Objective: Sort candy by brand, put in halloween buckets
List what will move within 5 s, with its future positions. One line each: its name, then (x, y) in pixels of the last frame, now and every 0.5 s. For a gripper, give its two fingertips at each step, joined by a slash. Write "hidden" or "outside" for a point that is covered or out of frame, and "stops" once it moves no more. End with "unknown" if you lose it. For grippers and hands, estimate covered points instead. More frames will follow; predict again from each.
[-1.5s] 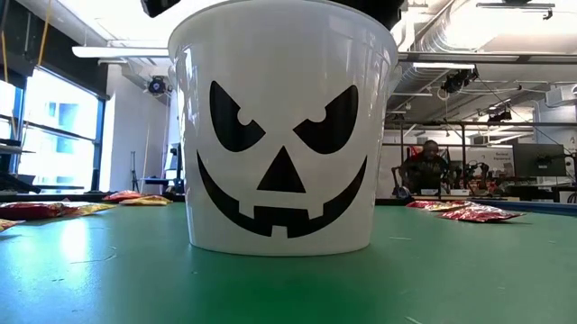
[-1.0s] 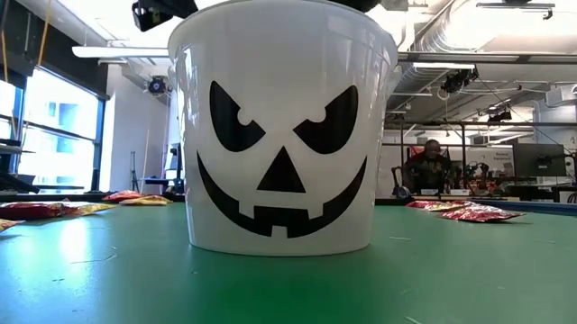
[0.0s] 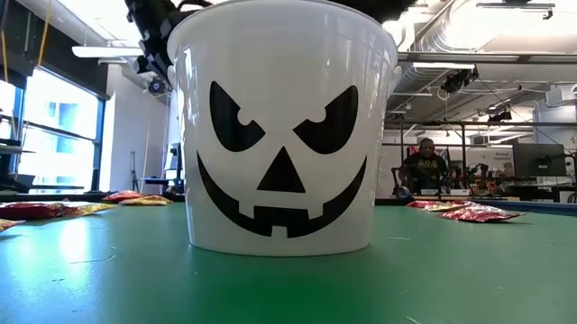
robot's left gripper: (188, 91)/(188, 91) (186, 124)/(187, 124) (173, 140)/(176, 140) (165, 140)/(175, 142) (159, 151)/(167, 153) (155, 176)/(163, 181) (144, 190)/(153, 196) (147, 195)/(149, 196) (157, 172)/(157, 172) (182, 118)/(182, 118) (207, 59)/(207, 59)
robot's right gripper: (300, 60)/(300, 60) (359, 60)/(359, 60) (358, 84)/(358, 85) stops

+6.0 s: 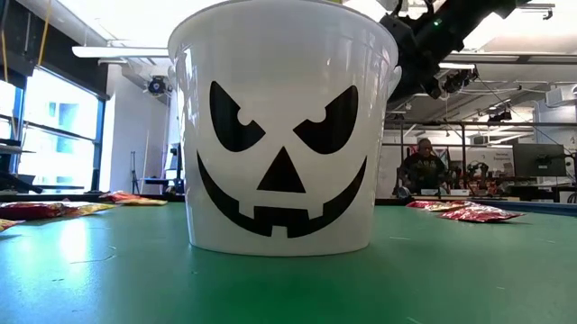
robot's left gripper: outside (246, 79)/(246, 79) (262, 7)/outside outside outside outside outside outside outside outside outside
robot's right gripper: (369, 104)/(371, 106) (370, 99)/(372, 102) (433, 87)/(433, 89) outside outside outside outside outside outside outside outside

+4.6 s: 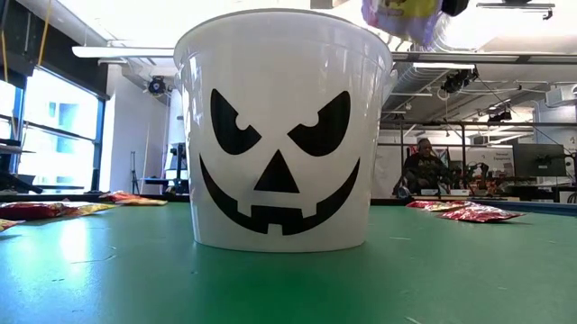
purple and yellow candy packet: (401, 14) (392, 10) (382, 6) (372, 2) hidden hidden hidden hidden hidden hidden hidden
robot's left gripper: outside outside outside outside outside outside outside (197, 50)/(197, 50) (177, 108)/(177, 108) (168, 122)/(169, 121) (165, 126)/(168, 126)
robot's right gripper: outside outside outside outside (276, 53)/(276, 53) (270, 51)/(277, 75) outside (322, 41)/(322, 41) (354, 62)/(354, 62) (371, 72)/(371, 72) (369, 85)/(369, 85)

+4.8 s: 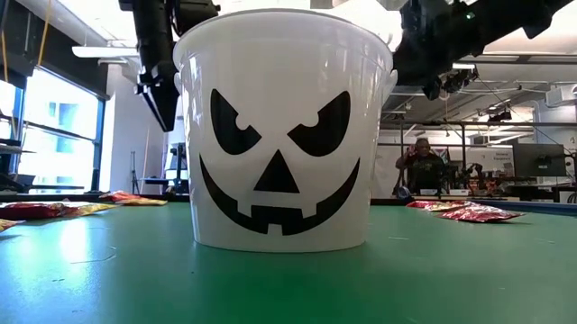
yellow candy packet: (143, 202) (143, 202) (143, 202) (143, 202) (143, 202) (144, 201) (141, 198) (163, 167) (184, 136) (202, 112) (266, 13)
robot's left gripper: (166, 124)/(168, 124) (150, 150)/(152, 150) (140, 161)/(141, 162) (135, 170)/(138, 172) (132, 194)/(134, 198) (133, 198)/(133, 199) (132, 186)/(132, 186) (134, 153)/(134, 153) (156, 124)/(156, 124) (200, 68)/(200, 68) outside
robot's right gripper: (369, 83)/(369, 83) (369, 86)/(369, 86) (376, 101)/(376, 101) (375, 103)/(375, 103) stops

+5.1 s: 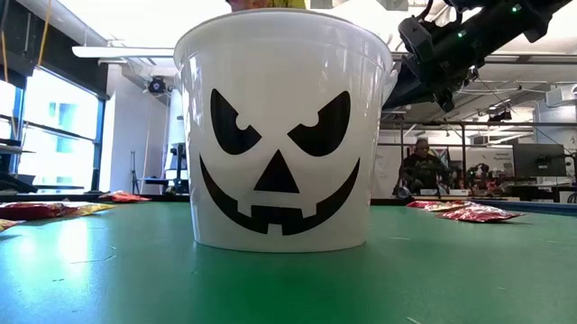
robot's left gripper: outside outside (278, 16)/(278, 16) (278, 49)/(273, 40) (277, 27)/(269, 13) (216, 23)/(210, 13) (144, 45)/(137, 34) (152, 53)/(146, 43) stops
robot's right gripper: (378, 106)/(378, 107) (380, 110)/(380, 110) (383, 114)/(383, 114) (383, 113)/(383, 113) (391, 106)/(393, 114) (416, 107)/(418, 120) outside outside outside outside outside

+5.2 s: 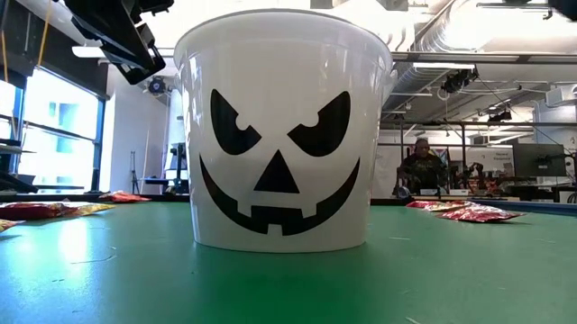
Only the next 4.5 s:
robot's left gripper: (150, 53)/(144, 44) (143, 64)/(137, 56) (155, 71)/(154, 69) (153, 75)/(152, 74) (142, 87)/(140, 85) (118, 111)/(114, 108) (101, 136)/(101, 136) (86, 171)/(88, 168) (69, 189)/(73, 184) (48, 201)/(50, 196)
robot's right gripper: outside outside outside (293, 51)/(293, 51) (276, 45)/(281, 66) (285, 56)/(285, 56) (343, 55)/(343, 55) (360, 32)/(360, 32) stops

